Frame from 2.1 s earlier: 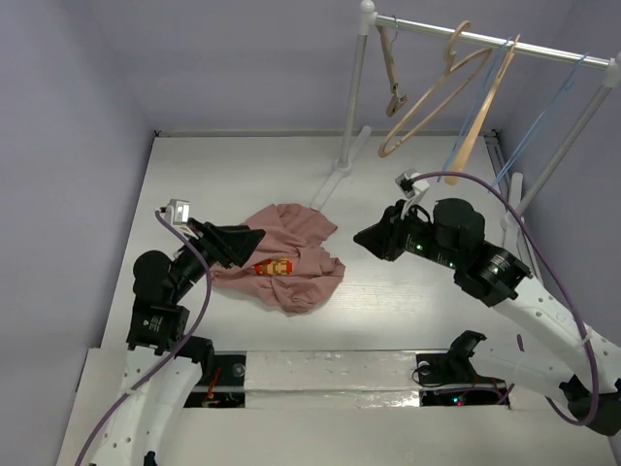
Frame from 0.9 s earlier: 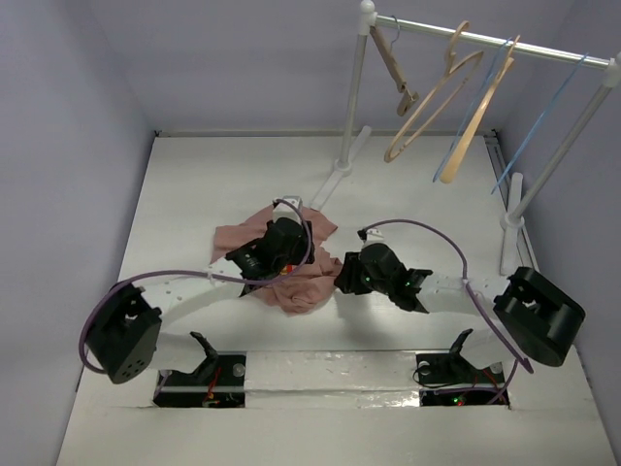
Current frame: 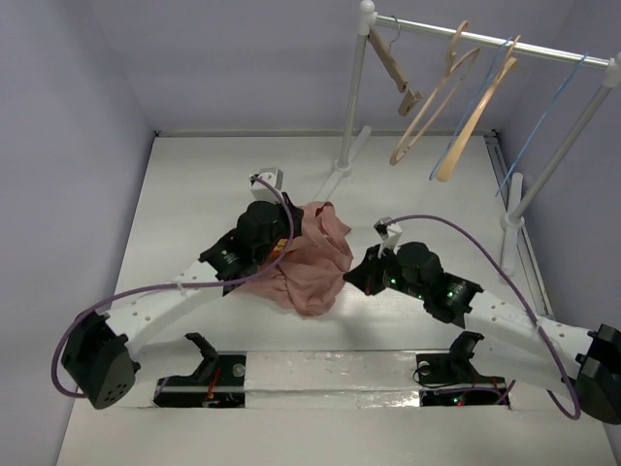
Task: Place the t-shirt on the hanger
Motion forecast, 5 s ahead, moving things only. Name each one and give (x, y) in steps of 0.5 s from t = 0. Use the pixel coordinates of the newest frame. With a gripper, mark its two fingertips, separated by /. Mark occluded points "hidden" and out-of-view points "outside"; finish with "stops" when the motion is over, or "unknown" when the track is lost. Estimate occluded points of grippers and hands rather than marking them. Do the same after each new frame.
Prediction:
robot's left gripper: (301, 211)/(302, 211) (309, 236)/(310, 236) (308, 240)/(309, 241) (300, 246)/(307, 247) (311, 255)/(327, 261) (315, 247)/(316, 248) (314, 245)/(316, 245) (321, 243)/(322, 243) (330, 241)/(331, 242) (328, 246)/(329, 246) (329, 247)/(330, 247)
robot's right gripper: (342, 279)/(342, 279) (347, 307)/(362, 300) (322, 261)/(337, 256) (330, 247)/(330, 247) (331, 246)/(331, 246) (333, 249)/(333, 249) (343, 242)/(344, 242) (350, 227)/(355, 224) (512, 116)/(512, 116) (527, 103)/(554, 112) (535, 130)/(554, 137)

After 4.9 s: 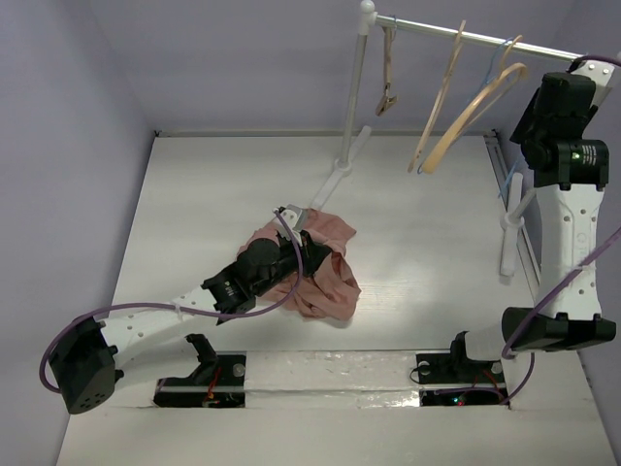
blue wire hanger: (539, 128) (539, 128) (539, 128) (542, 122) (534, 135) (520, 159) (511, 186) (470, 239) (418, 274) (404, 272) (397, 270)
robot's left gripper: (329, 246)/(330, 247) (329, 247)/(330, 247) (329, 248)/(331, 249) (329, 248)/(331, 249) (329, 248)/(331, 249) (329, 248)/(331, 249) (330, 249)/(332, 249) (329, 246)/(330, 247) (321, 229)/(322, 229) (326, 212)/(328, 212) (329, 203)/(330, 203)
robot's right gripper: (534, 131)/(555, 139) (527, 128)/(541, 133) (535, 130)/(535, 130) (540, 125)/(540, 125) (536, 139)/(536, 139) (519, 164)/(519, 164) (513, 196)/(513, 196) (465, 247)/(465, 247) (426, 284)/(426, 284) (414, 284)/(414, 284) (413, 283)/(413, 283)

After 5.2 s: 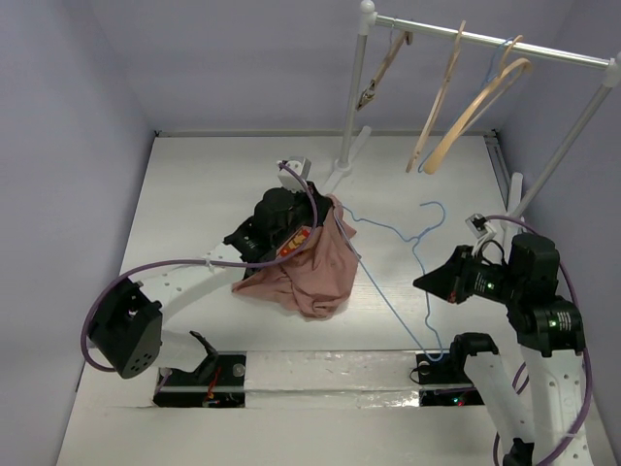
pink t-shirt: (305, 262) (305, 262) (304, 262) (302, 260) (301, 255) (300, 251) (290, 231) (295, 231) stops
blue wire hanger: (396, 269) (387, 263) (371, 265) (353, 263) (339, 241) (330, 231) (295, 199) (305, 191) (311, 191) (305, 191) (298, 189)
robot's left gripper: (330, 200)/(332, 200) (330, 202)/(331, 202) (329, 198)/(330, 198) (328, 202)/(330, 202) (311, 203)/(313, 203) (315, 207)/(317, 207) (318, 221)/(320, 221) (267, 173)/(294, 169) (267, 124)/(291, 116) (287, 141)/(308, 135) (288, 156)/(303, 152)
robot's right gripper: (413, 281)/(413, 281) (405, 275)/(405, 275) (404, 276)/(404, 276) (355, 285)/(355, 285) (353, 253)/(353, 253) (346, 242)/(346, 242) (306, 217)/(306, 217) (317, 211)/(317, 211) (320, 219)/(320, 219) (313, 221)/(313, 221) (306, 213)/(306, 213)

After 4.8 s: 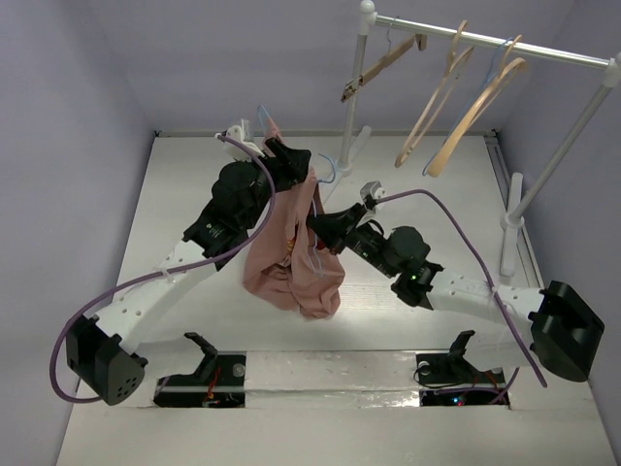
blue wire hanger: (299, 190) (298, 187) (297, 190) (296, 193) (297, 195) (296, 195) (296, 194) (297, 186) (291, 173) (290, 186) (297, 198)
robot's left gripper: (290, 157)/(308, 151) (278, 156)/(305, 147) (298, 163)/(311, 158) (301, 169)/(302, 169) (303, 174)/(304, 173) (305, 174)/(306, 174) (302, 173)/(304, 173) (300, 163)/(301, 162) (291, 142)/(292, 142) (292, 160)/(294, 160) (297, 179)/(298, 178)
robot's right gripper: (306, 216)/(306, 216) (306, 213)/(306, 213) (305, 215)/(305, 215) (300, 218)/(300, 218) (304, 227)/(306, 225) (324, 245)/(330, 239) (325, 261)/(332, 256) (325, 269)/(325, 269) (325, 282)/(325, 282) (321, 287)/(327, 281) (323, 286)/(331, 279)

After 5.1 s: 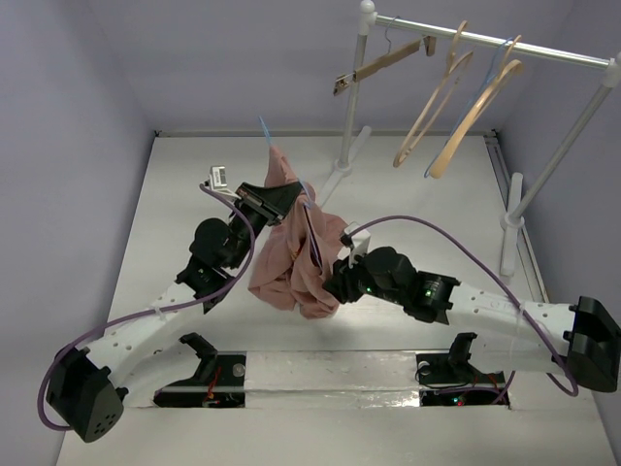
pink t-shirt: (296, 244) (296, 246) (300, 249) (305, 252) (310, 255) (312, 258) (313, 261) (317, 264) (320, 265) (323, 267) (329, 266)
blue wire hanger: (299, 201) (300, 203) (304, 205) (310, 208) (314, 211) (316, 215) (319, 219) (326, 222) (329, 224) (331, 227) (340, 219)
robot's left gripper: (299, 182)/(299, 181) (301, 187)/(302, 186) (301, 189)/(302, 189) (292, 196)/(302, 188) (273, 189)/(290, 182) (271, 173)/(286, 167) (286, 173)/(288, 172) (289, 162)/(290, 162) (264, 154)/(265, 154) (247, 173)/(248, 172) (220, 167)/(221, 166)
robot's right gripper: (322, 284)/(330, 278) (320, 271)/(322, 269) (309, 253)/(312, 251) (316, 253)/(316, 253) (335, 268)/(335, 268) (337, 272)/(337, 272) (339, 276)/(339, 276) (346, 282)/(346, 282) (351, 290)/(351, 290) (357, 290)/(357, 290) (377, 285)/(377, 285)

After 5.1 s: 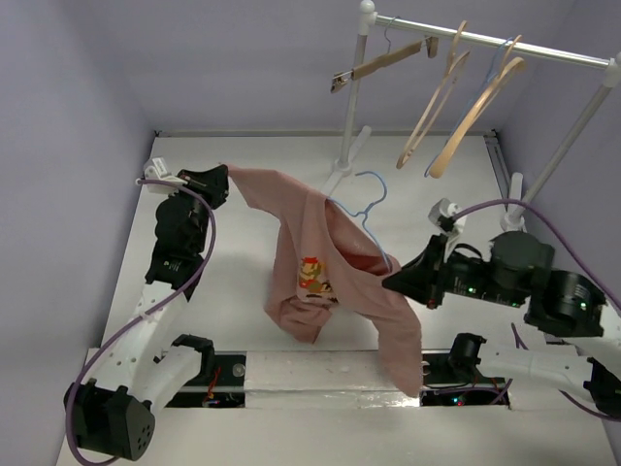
pink t-shirt: (330, 266) (346, 266) (363, 266) (353, 274) (343, 274) (334, 265) (329, 261) stops
blue wire hanger: (342, 217) (348, 210) (354, 202) (337, 213) (328, 215) (324, 209) (320, 208) (320, 207) stops
robot's left gripper: (221, 166)/(222, 165) (219, 170)/(221, 168) (264, 186)/(274, 183) (334, 209)/(346, 214) (337, 203)/(343, 204) (339, 200)/(340, 200) (336, 203)/(338, 204) (338, 203)/(339, 203) (336, 198)/(338, 199) (336, 197)/(337, 197) (330, 194)/(336, 195)
robot's right gripper: (382, 282)/(382, 282) (391, 256)/(391, 256) (390, 244)/(390, 244) (362, 251)/(362, 251) (358, 250)/(358, 250) (341, 247)/(344, 244) (330, 243)/(354, 224) (334, 250)/(359, 230) (344, 259)/(357, 248) (348, 250)/(348, 250) (349, 245)/(349, 245)

